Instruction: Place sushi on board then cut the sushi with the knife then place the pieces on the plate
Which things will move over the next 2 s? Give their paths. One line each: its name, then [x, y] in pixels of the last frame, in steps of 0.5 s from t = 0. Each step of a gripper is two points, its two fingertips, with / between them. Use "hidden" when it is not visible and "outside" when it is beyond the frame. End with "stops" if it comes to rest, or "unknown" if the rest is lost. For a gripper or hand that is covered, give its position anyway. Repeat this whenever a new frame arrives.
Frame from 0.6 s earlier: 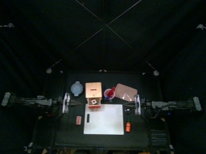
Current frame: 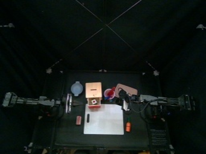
left gripper: [83, 104]/[83, 104] [82, 102]/[82, 102] [81, 102]/[81, 101] [79, 102]/[79, 101] [78, 102]/[78, 101]
right gripper: [113, 104]/[113, 102] [110, 102]/[113, 98] [102, 103]/[107, 98] [94, 104]/[100, 100] [92, 104]/[98, 100]

